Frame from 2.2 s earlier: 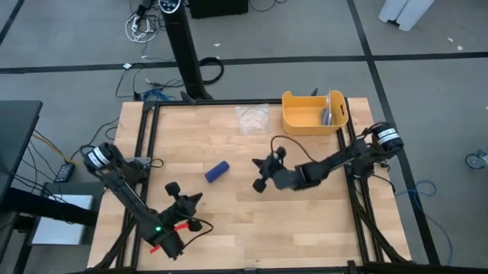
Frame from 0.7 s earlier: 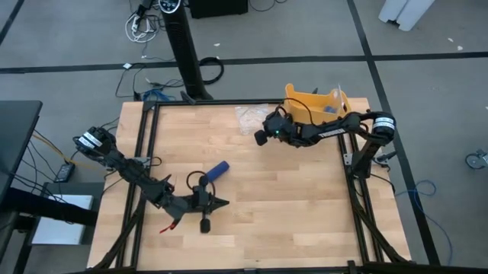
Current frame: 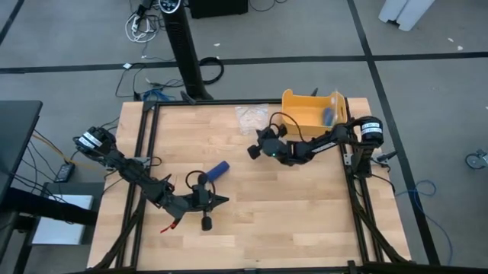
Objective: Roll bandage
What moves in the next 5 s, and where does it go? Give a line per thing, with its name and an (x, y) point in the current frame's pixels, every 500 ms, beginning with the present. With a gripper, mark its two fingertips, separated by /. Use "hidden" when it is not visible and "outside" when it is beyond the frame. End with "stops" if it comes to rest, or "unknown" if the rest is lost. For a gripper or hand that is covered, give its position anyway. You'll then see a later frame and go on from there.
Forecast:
clear plastic zip bag: (253, 119) (253, 119) (253, 119) (253, 119) (253, 120) (254, 121) (251, 131) (246, 147) (242, 157) stops
yellow plastic bin: (313, 113) (314, 112) (314, 111) (313, 112) (313, 113) (311, 113) (307, 115) (303, 118) (299, 118) (297, 116) (295, 113)
robot's left gripper: (229, 199)/(229, 199) (228, 189)/(228, 189) stops
robot's right gripper: (257, 131)/(258, 130) (258, 120)/(258, 120) (254, 125)/(254, 125) (243, 125)/(243, 125) (262, 114)/(262, 114) (263, 123)/(263, 123) (258, 151)/(258, 151) (258, 149)/(258, 149) (264, 133)/(264, 133) (284, 144)/(284, 144) (280, 125)/(280, 125)

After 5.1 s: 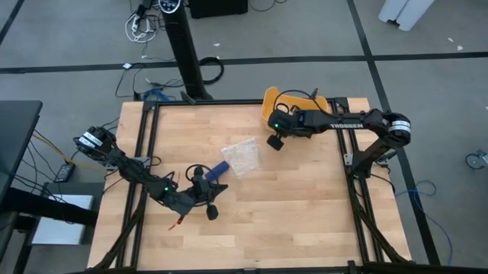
clear plastic zip bag: (242, 158) (242, 158) (241, 157) (241, 157) (242, 159) (250, 162) (257, 177) (259, 188) (260, 191) (258, 193) (256, 165)
robot's left gripper: (228, 186)/(228, 186) (226, 186)/(226, 186) (227, 187)/(227, 187) (227, 185)/(227, 185) (229, 191)/(230, 192) (230, 197)/(231, 198) (224, 182)/(225, 188) (224, 187)/(225, 193) (232, 191)/(234, 198) (232, 193)/(232, 194) (235, 184)/(235, 184)
robot's right gripper: (278, 128)/(278, 128) (262, 148)/(263, 146) (255, 151)/(259, 148) (253, 150)/(254, 150) (252, 156)/(252, 156) (269, 162)/(269, 162) (284, 173)/(284, 173) (285, 183)/(285, 183) (285, 184)/(285, 184) (283, 185)/(283, 185) (279, 176)/(281, 171)

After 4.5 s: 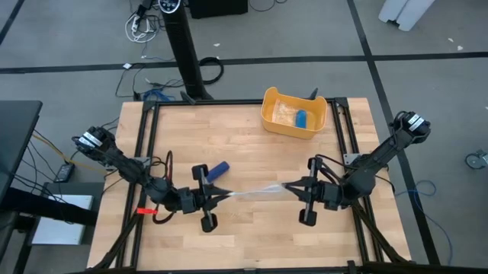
clear plastic zip bag: (258, 193) (256, 165) (254, 171) (255, 175) (255, 179) (257, 181) (258, 180) (258, 180) (258, 180) (252, 178) (252, 179)
robot's left gripper: (232, 193)/(232, 194) (235, 184)/(235, 184) (231, 190)/(231, 190) (234, 184)/(234, 184) (242, 181)/(242, 181) (242, 181)/(242, 181) (243, 179)/(243, 179) (243, 180)/(243, 180) (242, 179)/(242, 179) (240, 176)/(240, 177) (239, 176)/(239, 176)
robot's right gripper: (283, 185)/(283, 185) (279, 176)/(281, 171) (280, 176)/(283, 170) (269, 181)/(270, 175) (245, 182)/(246, 176) (244, 184)/(244, 179) (245, 182)/(245, 176) (245, 180)/(245, 179) (251, 183)/(251, 182) (265, 183)/(265, 182) (273, 184)/(274, 183)

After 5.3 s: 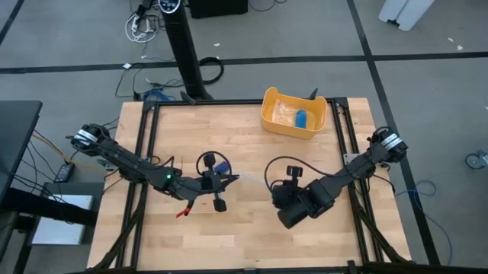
clear plastic zip bag: (255, 182) (255, 187) (257, 187) (252, 186) (242, 183) (232, 167) (231, 174) (232, 173) (231, 173) stops
robot's left gripper: (239, 176)/(239, 176) (239, 178)/(239, 178) (239, 178)/(239, 178) (232, 179)/(232, 179) (223, 175)/(223, 175) (208, 159)/(208, 159) (211, 166)/(211, 166) (211, 167)/(211, 167) (211, 167)/(211, 167) (220, 173)/(220, 173) (226, 175)/(226, 175)
robot's right gripper: (279, 190)/(279, 187) (266, 193)/(266, 190) (276, 198)/(277, 190) (284, 187)/(286, 182) (266, 187)/(266, 185) (246, 186)/(246, 186) (258, 183)/(259, 179) (256, 184)/(257, 178) (254, 180)/(255, 174) (241, 175)/(241, 175) (238, 174)/(238, 174)

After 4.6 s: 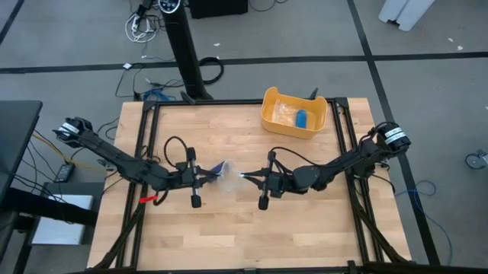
clear plastic zip bag: (229, 176) (231, 177) (234, 179) (236, 180) (237, 170) (237, 163) (226, 149) (220, 143) (215, 137) stops
robot's left gripper: (221, 174)/(221, 174) (227, 175)/(227, 175) (235, 177)/(235, 177) (237, 176)/(237, 176) (234, 166)/(234, 167) (224, 162)/(224, 162) (215, 153)/(215, 153) (204, 149)/(204, 149) (197, 140)/(197, 140) stops
robot's right gripper: (241, 174)/(241, 174) (238, 174)/(238, 174) (237, 174)/(237, 174) (238, 173)/(238, 173) (246, 167)/(247, 164) (253, 171)/(255, 165) (251, 187)/(252, 180) (226, 189)/(225, 181) (212, 180)/(210, 169) (214, 179)/(211, 167) (217, 178)/(215, 171)

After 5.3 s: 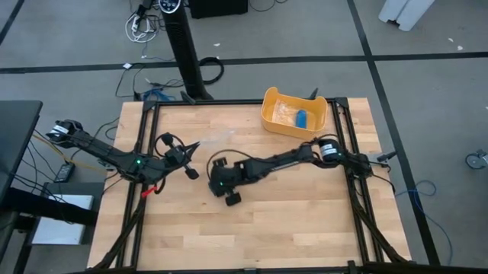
dark blue bandage roll: hidden (220, 197) (221, 166) (220, 157) (219, 158) (217, 158) (219, 157) (222, 155) (224, 158) (224, 162) (224, 167)
clear plastic zip bag: (216, 139) (227, 160) (225, 160) (224, 159) (223, 159) (223, 158) (224, 158) (224, 158) (225, 159) (225, 163) (224, 167)
robot's left gripper: (200, 143)/(200, 143) (208, 156)/(208, 156) (209, 160)/(209, 160) (209, 159)/(209, 159) (208, 156)/(208, 156) (210, 155)/(210, 155) (209, 156)/(209, 156) (210, 157)/(210, 157) (211, 160)/(211, 160) (216, 164)/(216, 164) (213, 164)/(213, 164)
robot's right gripper: (217, 185)/(217, 182) (216, 200)/(215, 197) (216, 165)/(216, 162) (216, 157)/(216, 154) (216, 158)/(216, 155) (214, 159)/(214, 155) (217, 154)/(218, 151) (222, 154)/(223, 151) (225, 160)/(225, 157) (227, 167)/(227, 157) (244, 171)/(244, 160)

